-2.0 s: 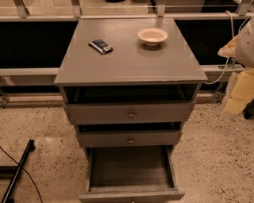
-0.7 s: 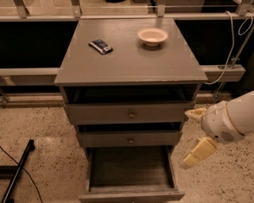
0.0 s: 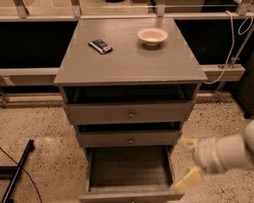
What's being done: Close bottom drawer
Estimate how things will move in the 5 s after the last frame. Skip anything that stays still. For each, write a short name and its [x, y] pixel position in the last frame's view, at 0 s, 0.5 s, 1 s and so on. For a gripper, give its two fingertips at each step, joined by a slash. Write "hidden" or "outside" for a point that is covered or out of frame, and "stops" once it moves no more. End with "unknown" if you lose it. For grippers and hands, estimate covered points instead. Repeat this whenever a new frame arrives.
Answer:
robot gripper: [178, 142]/[171, 189] [171, 159]/[170, 199] [166, 167]/[167, 201] [162, 165]/[163, 201] [161, 166]/[162, 201] [161, 167]/[162, 201] [156, 174]/[156, 201] [152, 186]/[152, 201] [150, 193]/[150, 201] [150, 200]/[150, 201] [149, 198]/[149, 200]

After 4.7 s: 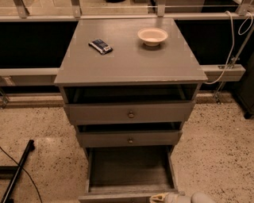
grey wooden bottom drawer: [131, 174] [131, 174] [131, 173] [131, 171] [131, 170] [131, 166] [130, 163] [130, 160] [131, 159] [130, 158] [130, 155]
robot gripper: [150, 199]/[150, 200] [149, 198]/[149, 199] [148, 197]/[148, 199] [147, 196]/[147, 198] [146, 195]/[146, 197] [144, 190]/[144, 192] [142, 186]/[143, 188] [141, 181]/[141, 183] [140, 178]/[140, 180] [140, 177]/[140, 179] [139, 174]/[138, 176]

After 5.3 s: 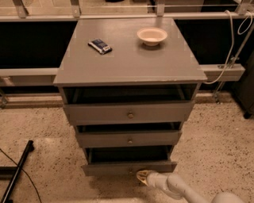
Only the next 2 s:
grey wooden bottom drawer: [129, 154] [129, 152] [130, 149] [130, 147] [131, 146]
robot gripper: [137, 173]/[137, 175] [138, 170]/[137, 172] [139, 166]/[139, 168] [139, 162]/[139, 164] [141, 161]/[140, 163]

